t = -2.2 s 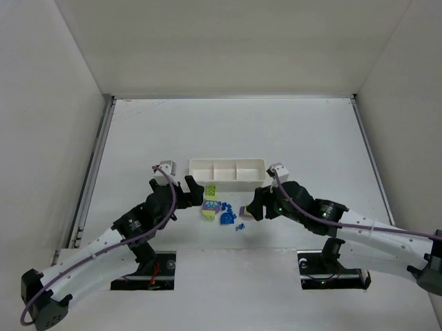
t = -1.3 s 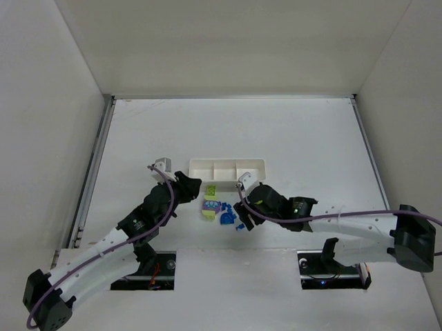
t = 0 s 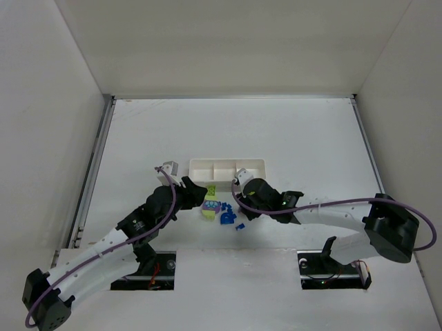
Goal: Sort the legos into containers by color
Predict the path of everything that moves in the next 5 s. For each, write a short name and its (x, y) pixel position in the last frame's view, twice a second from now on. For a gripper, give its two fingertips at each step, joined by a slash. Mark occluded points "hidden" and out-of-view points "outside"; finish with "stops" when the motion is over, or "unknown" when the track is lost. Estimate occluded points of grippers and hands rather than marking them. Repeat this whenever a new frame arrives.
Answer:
purple brick with orange print: (242, 212) (243, 198) (240, 176) (233, 168) (233, 164) (230, 164) (225, 162) (218, 161) (217, 163) (219, 165) (213, 166)
small lime green brick: hidden hidden hidden (239, 169) (240, 166) (238, 166) (233, 164) (226, 164) (225, 167) (225, 170) (229, 171)
robot's left gripper: (195, 190)/(206, 189) (200, 186)/(211, 185) (218, 176)/(230, 176) (220, 172)/(231, 171) (224, 169)/(233, 169) (229, 168)/(235, 168) (226, 168)/(231, 167) (210, 163)/(215, 163) (218, 170)/(221, 169) (218, 171)/(220, 170) (208, 170)/(210, 168)
robot's right gripper: (243, 210)/(250, 203) (246, 193)/(255, 188) (242, 171)/(248, 172) (240, 163)/(242, 167) (241, 160)/(240, 165) (238, 162)/(236, 167) (238, 161)/(235, 166) (246, 163)/(245, 165) (228, 163)/(231, 165) (224, 168)/(225, 169) (232, 169)/(233, 170)

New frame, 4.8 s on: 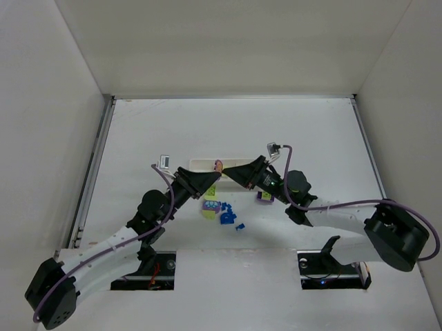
purple brick with orange print: (218, 167) (207, 165) (205, 170) (205, 170) hidden hidden hidden hidden (197, 172) stops
small lime green brick: (224, 171) (235, 170) hidden (224, 177) (224, 177) (224, 177) (224, 177) (224, 177) (224, 177) hidden hidden
flat purple brick: (265, 197) (265, 197) (265, 197) (265, 197) (265, 197) (265, 197) hidden hidden (254, 182) (240, 175) (232, 172)
square lime green brick: (267, 195) (267, 195) (267, 195) (267, 195) (267, 195) hidden hidden hidden (258, 180) (245, 174) (238, 170)
robot's left gripper: (216, 173)/(218, 171) (204, 171)/(209, 169) (201, 176)/(207, 174) (202, 174)/(210, 173) (197, 174)/(206, 173) (191, 171)/(204, 170) (202, 170)/(213, 169) (205, 176)/(215, 176) (206, 179)/(221, 178) (218, 177)/(231, 175) (225, 177)/(236, 174)
robot's right gripper: (224, 169)/(225, 170) (233, 169)/(236, 170) (222, 169)/(230, 170) (226, 164)/(237, 164) (249, 182)/(259, 182) (259, 194)/(277, 196) (256, 196)/(273, 196) (264, 195)/(271, 195) (255, 181)/(262, 182) (242, 175)/(246, 177) (237, 173)/(239, 175)

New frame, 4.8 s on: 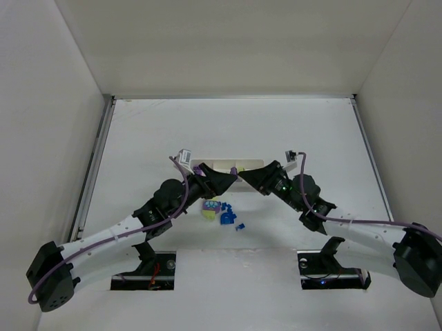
flat purple brick: (234, 173) (228, 170) (223, 170) (222, 171) (220, 172) (215, 171) (207, 170) (204, 171) hidden hidden (205, 176)
square lime green brick: (240, 171) (235, 168) (230, 168) (228, 169) (227, 170) (227, 168) (231, 166) (228, 165) (222, 168) stops
robot's left gripper: (223, 178)/(236, 175) (223, 178)/(234, 174) (220, 174)/(228, 168) (218, 170)/(223, 163) (220, 170)/(223, 164) (217, 170)/(220, 164) (201, 169)/(206, 163) (196, 174)/(207, 169) (193, 171)/(207, 167) (194, 169)/(209, 167) (191, 168)/(210, 166)
robot's right gripper: (239, 173)/(242, 175) (234, 169)/(235, 172) (228, 168)/(228, 172) (227, 168)/(226, 172) (225, 169)/(224, 172) (226, 169)/(224, 172) (232, 168)/(233, 171) (225, 163)/(231, 164) (220, 164)/(231, 167) (234, 173)/(242, 174) (224, 195)/(235, 193)

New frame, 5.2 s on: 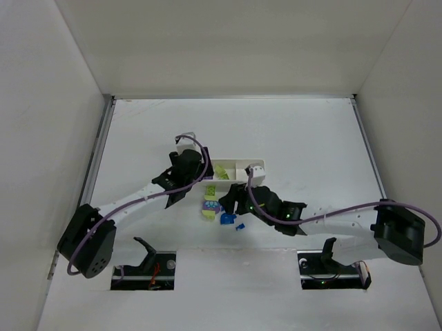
rounded purple brick with blue flower: (211, 205) (211, 205) hidden hidden hidden hidden hidden hidden (206, 199) stops
curved lime green brick: (211, 199) hidden hidden hidden hidden (211, 199) hidden hidden hidden (204, 186) hidden
curved lime green brick: (209, 214) (209, 214) (209, 214) (209, 216) hidden hidden (208, 216) (207, 212) (208, 207) (210, 202) (210, 204)
robot's left gripper: (190, 165)/(210, 163) (182, 175)/(199, 172) (176, 192)/(192, 188) (175, 196)/(191, 191) (185, 199)/(200, 194) (198, 201)/(209, 192) (208, 203)/(214, 198) (209, 204)/(214, 200) (202, 193)/(206, 189) (203, 190)/(207, 186) (205, 191)/(209, 187)
robot's right gripper: (219, 199)/(233, 196) (201, 203)/(220, 195) (204, 208)/(222, 201) (203, 208)/(216, 203) (206, 203)/(220, 198) (209, 210)/(221, 203) (205, 210)/(216, 202) (203, 210)/(215, 201) (207, 206)/(222, 195) (206, 212)/(220, 202) (201, 211)/(213, 203)

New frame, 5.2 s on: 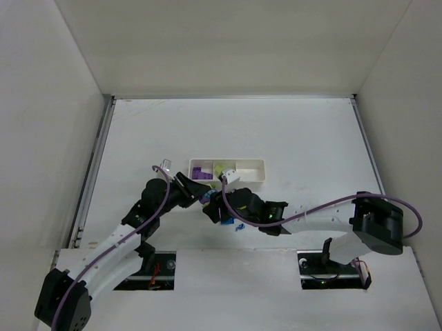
rounded purple brick with blue flower: (208, 197) (210, 197) (215, 196) (227, 194) (237, 195) (237, 196) (235, 193) (231, 188) (216, 178) (203, 171) hidden
curved lime green brick: hidden (199, 178) (200, 173) hidden (231, 168) (231, 169) (230, 170) (230, 170) (230, 170) (230, 170) hidden
curved lime green brick: (210, 204) (212, 204) (216, 204) (228, 202) (237, 202) (238, 203) (234, 200) (230, 197) (232, 192) (231, 189) hidden
robot's left gripper: (205, 191)/(209, 187) (199, 185)/(203, 181) (196, 179)/(200, 175) (211, 173)/(216, 170) (224, 169)/(231, 167) (221, 170)/(233, 167) (223, 189)/(234, 185) (228, 190)/(234, 188) (206, 175)/(212, 172) (198, 172)/(206, 170) (190, 169)/(204, 165)
robot's right gripper: (203, 209)/(213, 203) (205, 209)/(214, 203) (209, 210)/(218, 204) (224, 207)/(233, 202) (233, 208)/(242, 204) (233, 208)/(243, 204) (228, 205)/(237, 200) (226, 203)/(235, 199) (230, 201)/(237, 198) (227, 195)/(235, 192) (223, 182)/(230, 179)

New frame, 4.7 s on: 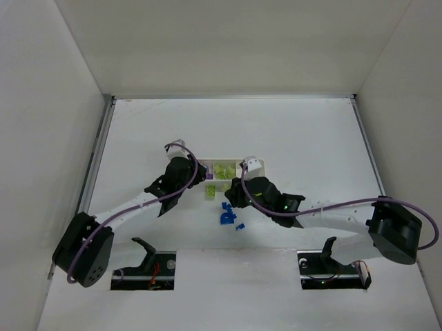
curved lime green brick: (228, 188) hidden hidden (222, 169) (222, 169) (222, 169) hidden hidden hidden hidden (222, 169)
studded lime green brick: (211, 191) (211, 191) (211, 191) hidden hidden hidden hidden hidden hidden (229, 165) (229, 165)
robot's left gripper: (196, 171)/(204, 169) (188, 165)/(203, 160) (195, 192)/(210, 191) (200, 199)/(216, 200) (206, 192)/(217, 193) (209, 191)/(218, 192) (219, 171)/(227, 170) (220, 169)/(227, 169) (221, 166)/(232, 166) (222, 169)/(229, 169) (215, 205)/(224, 207)
robot's right gripper: (226, 193)/(233, 190) (222, 176)/(230, 174) (219, 174)/(231, 170) (239, 172)/(247, 170) (246, 180)/(259, 178) (247, 179)/(259, 177) (257, 174)/(269, 174) (259, 173)/(271, 174) (259, 174)/(271, 174) (263, 174)/(266, 174) (244, 201)/(250, 199)

